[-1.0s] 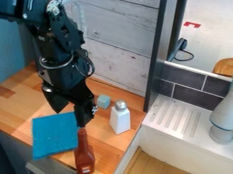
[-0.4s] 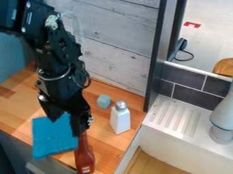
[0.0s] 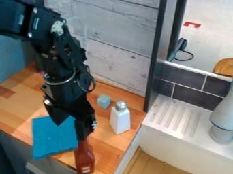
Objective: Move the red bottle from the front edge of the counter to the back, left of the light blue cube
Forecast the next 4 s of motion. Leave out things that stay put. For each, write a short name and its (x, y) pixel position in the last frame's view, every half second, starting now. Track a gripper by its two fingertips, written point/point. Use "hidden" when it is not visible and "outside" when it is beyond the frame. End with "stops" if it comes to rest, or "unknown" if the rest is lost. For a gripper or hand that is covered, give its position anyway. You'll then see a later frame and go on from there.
red bottle: (84, 155) (84, 155) (84, 155) (85, 156) (87, 132) (88, 102) (81, 74) (84, 78) (87, 82)
black robot gripper: (58, 126)/(81, 140) (67, 134)/(89, 150) (73, 136)/(91, 150) (77, 137)/(89, 146) (79, 112)/(89, 118) (78, 81)/(89, 86) (72, 57)/(82, 61) (77, 64)/(88, 67) (82, 70)/(94, 73)

